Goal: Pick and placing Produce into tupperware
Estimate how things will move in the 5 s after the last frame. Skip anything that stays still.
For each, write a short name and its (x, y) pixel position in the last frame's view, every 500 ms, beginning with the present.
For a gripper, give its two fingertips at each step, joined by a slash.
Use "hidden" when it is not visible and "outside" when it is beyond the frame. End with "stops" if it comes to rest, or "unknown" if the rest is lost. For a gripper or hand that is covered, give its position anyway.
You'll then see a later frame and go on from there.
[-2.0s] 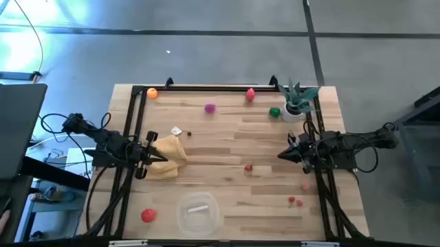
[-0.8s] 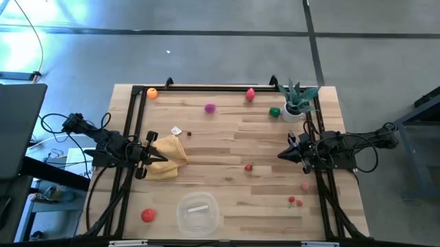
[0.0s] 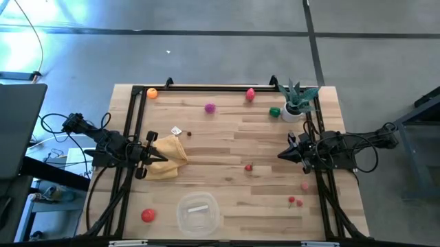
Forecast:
clear plastic container: (198, 214) (198, 214) (198, 214) (198, 214) (198, 214) (198, 214) (198, 214) (198, 214) (200, 207) (206, 194) (212, 187)
robot's left gripper: (168, 162)/(168, 162) (168, 162)/(168, 162) (168, 161)/(168, 161) (167, 150)/(167, 150) (157, 161)/(157, 161) (186, 179)/(186, 179) (191, 205)/(191, 205) (197, 203)/(197, 203) (208, 191)/(208, 191) (221, 180)/(221, 180) (228, 175)/(228, 175)
robot's right gripper: (277, 156)/(277, 156) (277, 155)/(277, 155) (281, 133)/(281, 133) (288, 129)/(288, 129) (291, 130)/(291, 130) (287, 135)/(287, 135) (283, 138)/(283, 138) (281, 140)/(281, 140) stops

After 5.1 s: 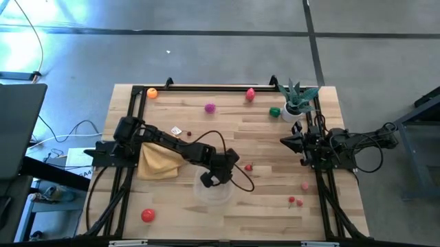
robot's left gripper: (230, 173)/(230, 173) (232, 172)/(232, 172) (227, 169)/(227, 169) (211, 157)/(211, 157) (189, 161)/(189, 161) (168, 177)/(168, 177) (166, 181)/(166, 181) (164, 178)/(164, 178) (154, 183)/(154, 183) (143, 192)/(143, 192) (146, 187)/(146, 187)
robot's right gripper: (280, 140)/(280, 140) (280, 141)/(280, 141) (280, 141)/(280, 141) (280, 141)/(280, 141) (279, 141)/(279, 141) (278, 142)/(278, 142) (288, 145)/(288, 145) (285, 148)/(285, 148) (283, 149)/(283, 149) (283, 150)/(283, 150) (285, 154)/(285, 154)

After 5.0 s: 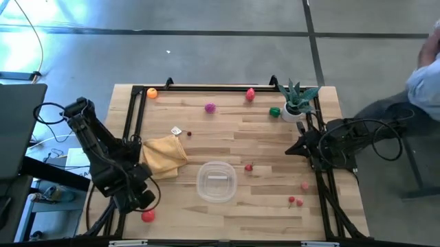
robot's left gripper: (146, 187)/(146, 187) (147, 197)/(147, 197) (143, 208)/(143, 208) (143, 206)/(143, 215) (148, 207)/(147, 223) stops

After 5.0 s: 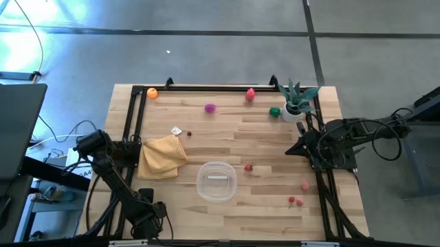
robot's left gripper: (148, 206)/(147, 222) (152, 206)/(149, 222) (154, 206)/(150, 220) (154, 205)/(151, 219) (154, 206)/(151, 218) (156, 205)/(153, 217) (187, 195)/(183, 206) (205, 174)/(201, 184) (214, 171)/(210, 179) (217, 175)/(213, 182) (207, 155)/(205, 162)

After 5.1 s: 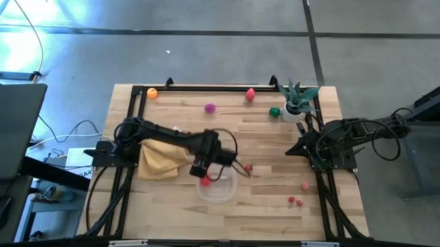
robot's left gripper: (206, 149)/(203, 157) (200, 123)/(198, 130) (192, 125)/(190, 132) (191, 129)/(189, 136) (191, 130)/(190, 136) (190, 131)/(189, 137) (191, 131)/(189, 137) (191, 131)/(189, 137) (191, 133)/(190, 136) (191, 133)/(190, 136) (204, 137)/(202, 140)

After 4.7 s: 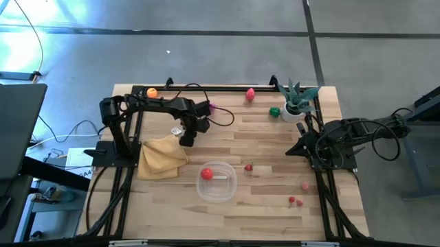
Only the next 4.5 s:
robot's left gripper: (196, 135)/(195, 137) (212, 144)/(211, 147) (226, 171)/(224, 174) (225, 179)/(222, 181) (223, 179)/(220, 181) (221, 179)/(219, 181) (222, 176)/(217, 182) (227, 174)/(220, 181) (222, 145)/(217, 154) (211, 98)/(212, 107)

